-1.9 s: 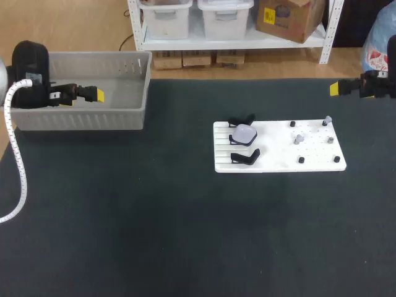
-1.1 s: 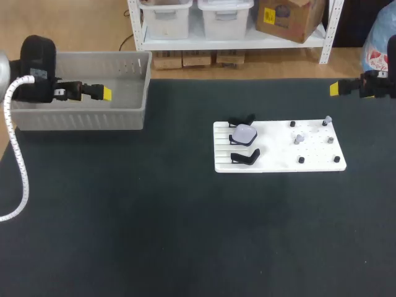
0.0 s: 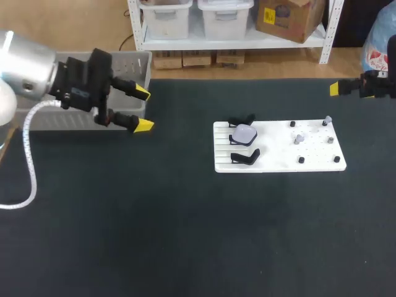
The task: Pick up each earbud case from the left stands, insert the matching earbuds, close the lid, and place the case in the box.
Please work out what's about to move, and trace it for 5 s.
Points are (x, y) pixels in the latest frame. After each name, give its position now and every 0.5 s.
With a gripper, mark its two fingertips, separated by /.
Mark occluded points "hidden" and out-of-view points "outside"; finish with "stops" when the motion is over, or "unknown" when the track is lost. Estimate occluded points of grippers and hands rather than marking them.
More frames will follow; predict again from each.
robot's left gripper: (146, 97)/(149, 125) (153, 96)/(153, 122) (171, 105)/(171, 132) (195, 114)/(193, 140) (213, 120)/(212, 139) (224, 127)/(223, 144) (232, 129)/(231, 144) (238, 129)/(236, 142) (241, 130)/(239, 141) (243, 131)/(241, 141) (242, 134)/(242, 141)

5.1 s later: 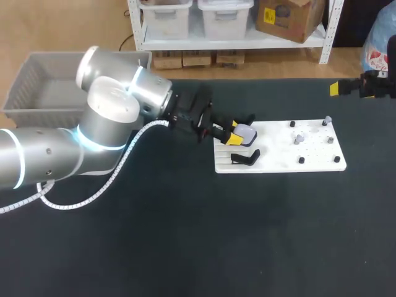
lavender earbud case: (244, 134) (243, 123) (243, 119) (248, 122) (248, 120) stops
robot's left gripper: (242, 134)/(241, 140) (243, 120)/(242, 127) (243, 119)/(243, 126) (249, 121)/(248, 129) stops
robot's right gripper: (332, 92)/(360, 94) (332, 92)/(360, 94) (332, 92)/(360, 94) (332, 92)/(360, 94) (324, 95)/(351, 94) (283, 127)/(309, 122) (258, 135)/(284, 132) (247, 132)/(273, 131) (249, 127)/(274, 128) (252, 113)/(277, 114) (267, 110)/(293, 100)

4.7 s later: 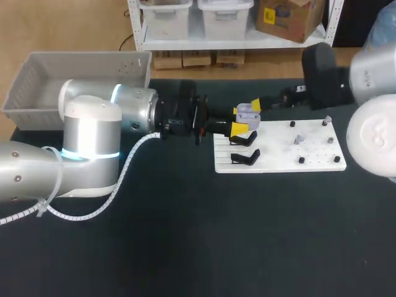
lavender earbud: (327, 120) (327, 120) (327, 120) (327, 120) (327, 120) (327, 120) (327, 120) (327, 120) (328, 118) (321, 119) (303, 125)
robot's right gripper: (254, 107)/(279, 104) (285, 112)/(311, 99) (320, 115)/(352, 97) (317, 121)/(347, 102) (318, 126)/(345, 111) (322, 125)/(341, 114) (323, 125)/(336, 117) (324, 125)/(335, 118) (326, 122)/(331, 120) (323, 115)/(328, 112) (298, 129)/(306, 128)

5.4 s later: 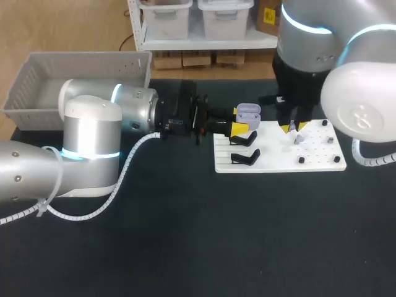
lavender earbud: (292, 127) (271, 120) (263, 121) (259, 120) (256, 120) stops
robot's right gripper: (288, 130)/(296, 128) (269, 121)/(277, 122) (261, 122)/(270, 124) (257, 121)/(265, 124) (255, 118)/(263, 121) (253, 116)/(260, 119) (254, 116)/(261, 120) (255, 118)/(261, 121) (238, 110)/(263, 119) (267, 129)/(299, 137) (294, 136)/(319, 142)

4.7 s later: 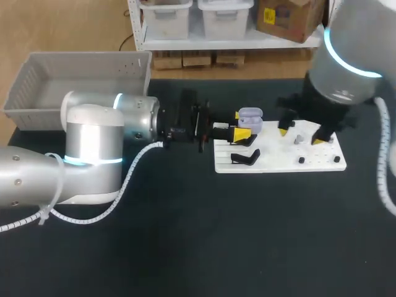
lavender earbud: (299, 139) (299, 139) (299, 139) (299, 139) (299, 139) (301, 138) hidden hidden hidden (265, 113) (252, 115)
robot's right gripper: (284, 134)/(311, 141) (299, 140)/(319, 143) (296, 142)/(316, 145) (295, 142)/(311, 144) (295, 141)/(306, 143) (297, 140)/(303, 141) (300, 127)/(307, 128) (286, 109)/(293, 109) (273, 108)/(280, 108) (261, 112)/(268, 111) (248, 114)/(254, 113)

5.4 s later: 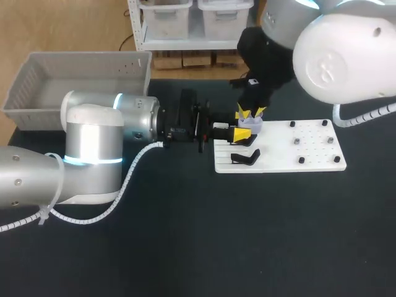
lavender earbud case: (250, 121) (250, 121) (250, 121) (250, 121) (250, 121) (250, 121) (250, 121) (250, 122) (249, 122) (242, 119) (212, 97)
robot's left gripper: (251, 123)/(250, 131) (251, 123)/(250, 131) (251, 123)/(250, 131) (251, 123)/(250, 131) (251, 123)/(250, 131) (251, 123)/(250, 131) (251, 123)/(250, 131) (251, 123)/(250, 131) (251, 123)/(250, 131) (246, 119)/(246, 127) (211, 96)/(213, 105)
robot's right gripper: (246, 116)/(252, 115) (245, 117)/(251, 116) (245, 119)/(251, 118) (244, 120)/(250, 119) (238, 121)/(250, 118) (228, 108)/(266, 101) (251, 93)/(291, 94) (255, 107)/(294, 108) (252, 112)/(292, 113) (250, 105)/(291, 97) (266, 121)/(307, 113)

